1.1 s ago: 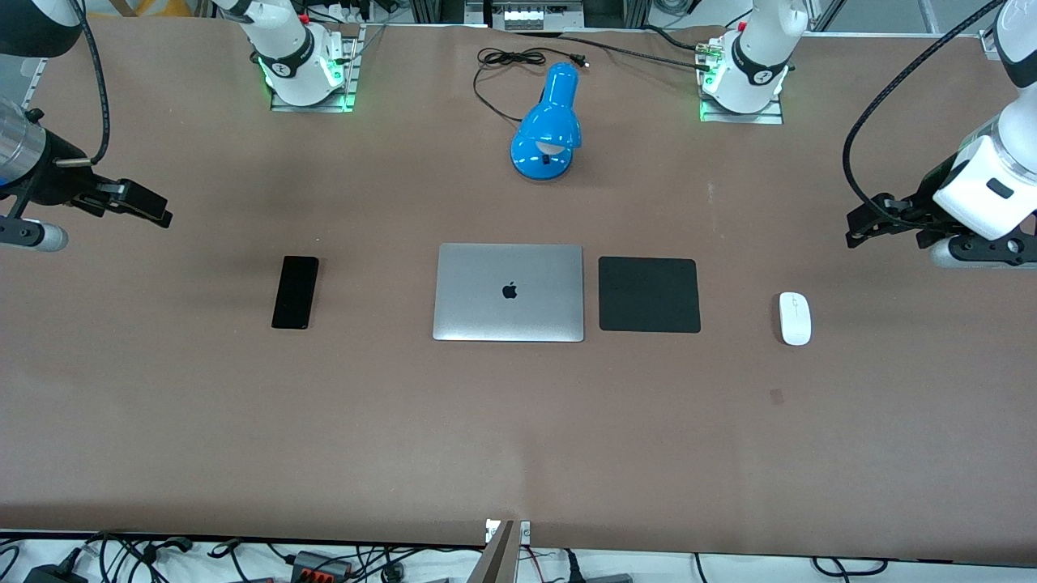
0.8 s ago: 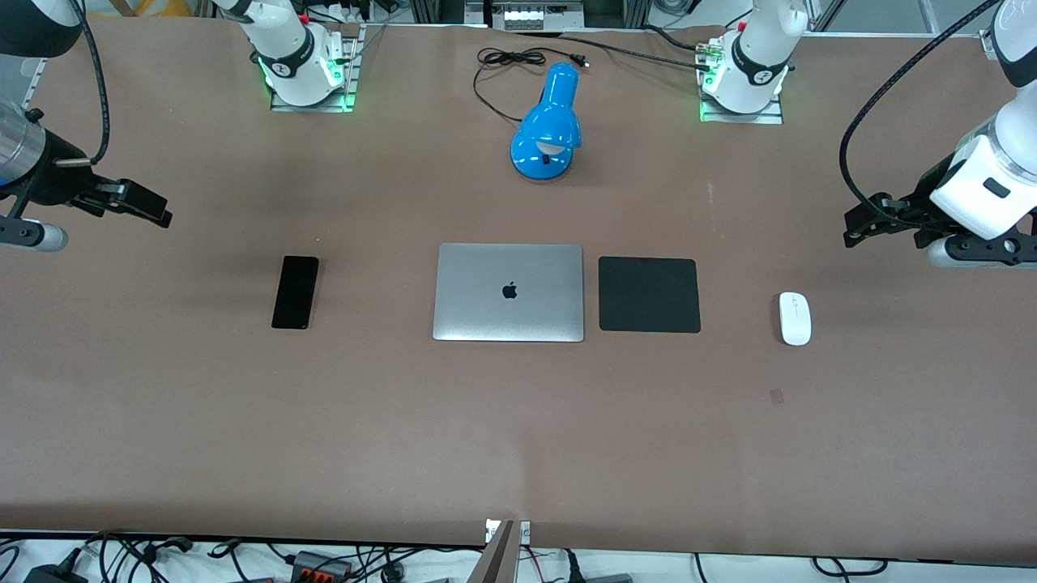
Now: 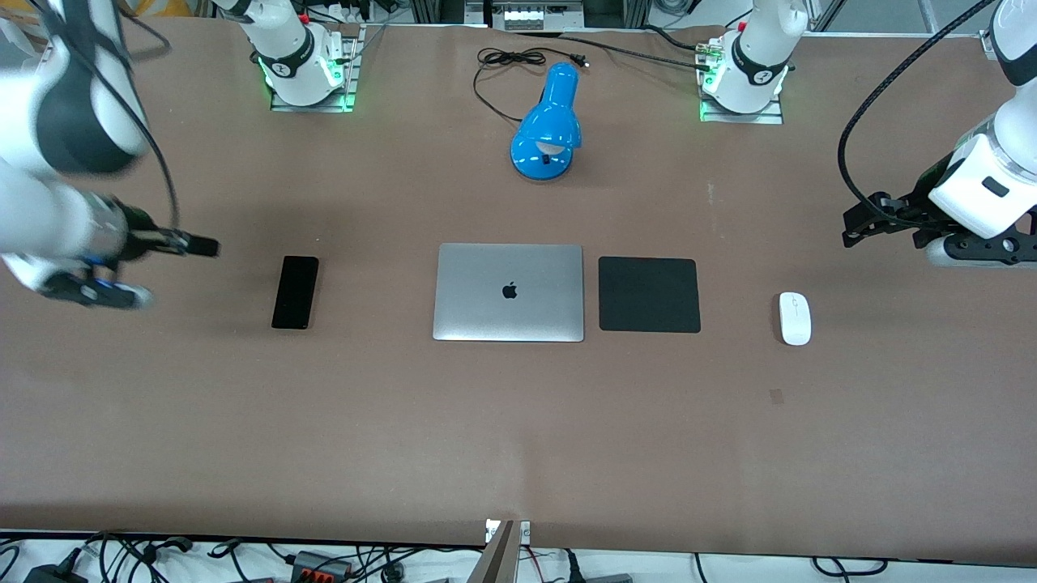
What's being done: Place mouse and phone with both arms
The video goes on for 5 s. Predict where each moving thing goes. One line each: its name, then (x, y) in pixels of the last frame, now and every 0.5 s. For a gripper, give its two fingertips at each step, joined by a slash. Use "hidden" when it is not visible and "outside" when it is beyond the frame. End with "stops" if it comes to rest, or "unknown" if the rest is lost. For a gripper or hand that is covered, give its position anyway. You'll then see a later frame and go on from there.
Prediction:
black smartphone: (295, 291) (295, 291) (295, 291) (295, 291) (295, 291) (295, 291) (295, 291) (295, 291) (330, 289) (362, 287) (376, 289)
robot's left gripper: (847, 241)/(911, 242) (844, 240)/(908, 242) (839, 232)/(902, 234) (837, 225)/(895, 223) (824, 228)/(873, 224) (794, 283)/(837, 281) (779, 306)/(820, 307) (777, 314)/(817, 317) (779, 321)/(808, 323) (784, 326)/(810, 329) (761, 331)/(789, 335)
robot's right gripper: (164, 243)/(217, 251) (243, 278)/(286, 287) (266, 276)/(307, 284) (270, 274)/(311, 282) (273, 276)/(313, 282) (274, 278)/(314, 283) (277, 278)/(317, 283) (282, 279)/(314, 282) (308, 277)/(341, 277) (348, 277)/(382, 274) (358, 278)/(392, 277)

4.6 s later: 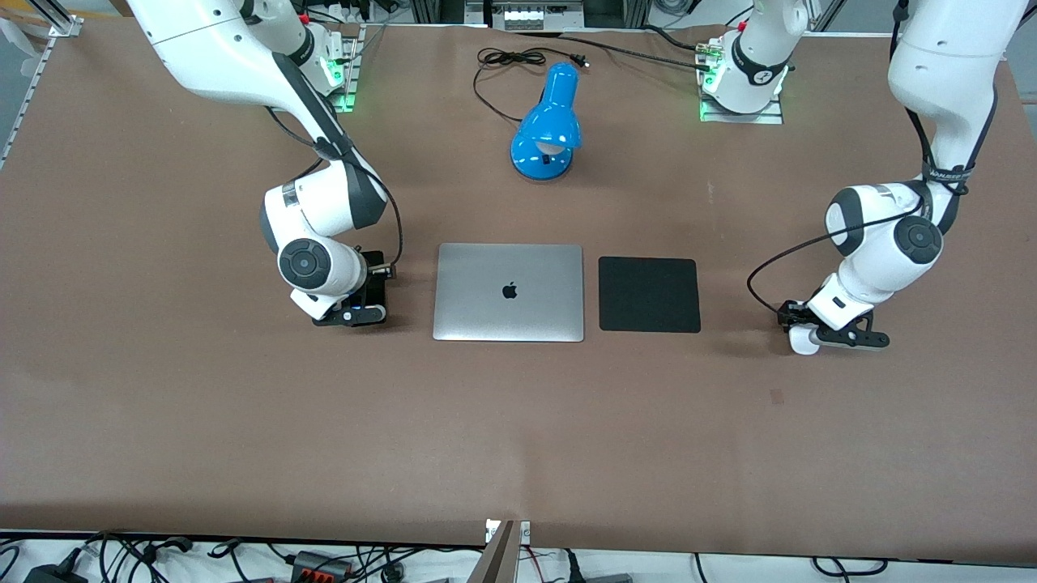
black smartphone: (366, 287) (378, 289) (387, 291) stops
white computer mouse: (802, 329) (774, 326) (730, 310) (687, 296) (663, 291) stops
robot's left gripper: (785, 329)/(812, 331) (754, 329)/(782, 334) (725, 312)/(754, 313) (657, 288)/(684, 288) (648, 292)/(673, 291) (641, 292)/(679, 292) (686, 315)/(731, 310) (756, 260)/(813, 255) (781, 253)/(842, 251) (804, 263)/(867, 263) (831, 270)/(890, 274)
robot's right gripper: (349, 277)/(383, 274) (360, 278)/(393, 277) (373, 278)/(406, 279) (368, 280)/(408, 283) (296, 286)/(343, 296) (174, 257)/(228, 262) (156, 236)/(212, 242) (161, 218)/(217, 226) (114, 182)/(171, 195) (114, 198)/(170, 211) (111, 210)/(167, 222)

